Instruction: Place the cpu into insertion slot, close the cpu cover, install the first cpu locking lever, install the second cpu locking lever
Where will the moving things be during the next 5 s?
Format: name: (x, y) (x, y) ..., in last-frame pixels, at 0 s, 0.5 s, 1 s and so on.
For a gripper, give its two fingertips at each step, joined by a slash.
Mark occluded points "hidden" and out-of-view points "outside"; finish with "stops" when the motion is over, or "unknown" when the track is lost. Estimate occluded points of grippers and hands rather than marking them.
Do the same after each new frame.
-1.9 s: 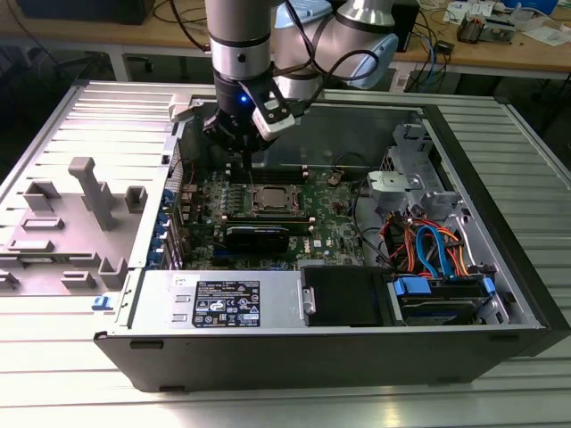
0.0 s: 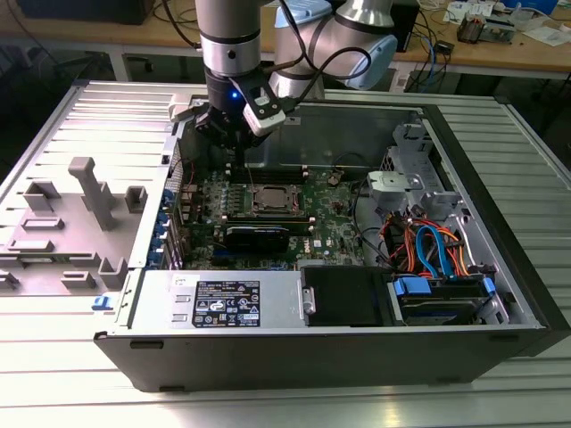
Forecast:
gripper: (240, 163)/(240, 163) (240, 163)/(240, 163) (241, 163)/(241, 163) (244, 163)/(244, 163) (250, 163)/(249, 163) (254, 163)/(254, 163) (256, 164)/(256, 164) (258, 166)/(258, 166) (261, 166)/(261, 166) stops

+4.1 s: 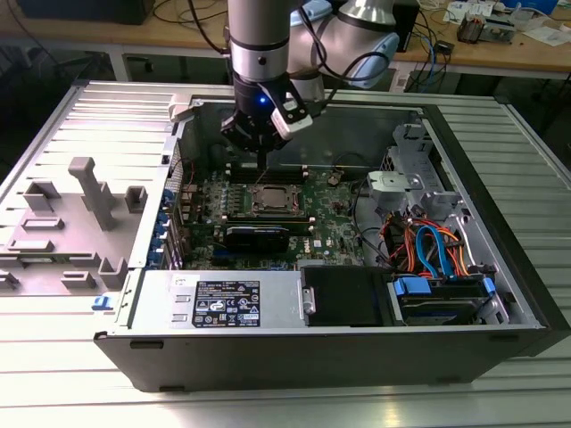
gripper: (262, 166)/(261, 166) (264, 166)/(264, 166) (265, 167)/(265, 167) (266, 167)/(265, 167) (266, 167)/(265, 167) (265, 167)/(265, 167) (265, 166)/(265, 166) (268, 168)/(267, 168) (271, 169)/(270, 169) (272, 170)/(272, 170) (275, 172)/(275, 172)

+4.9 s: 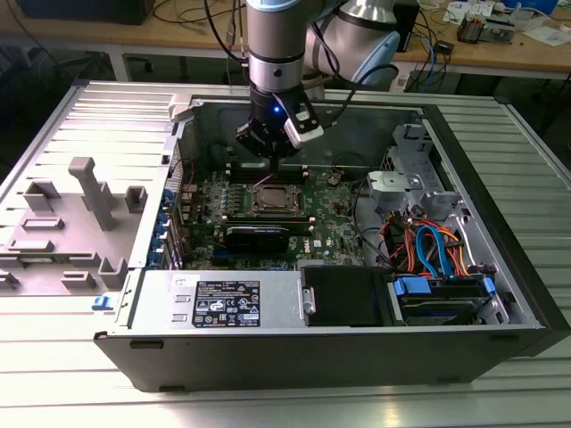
gripper: (274, 171)/(274, 171) (277, 173)/(276, 173) (279, 176)/(279, 176) (280, 177)/(280, 177) (280, 178)/(280, 178) (280, 178)/(280, 178) (281, 178)/(281, 178) (281, 179)/(281, 179) stops

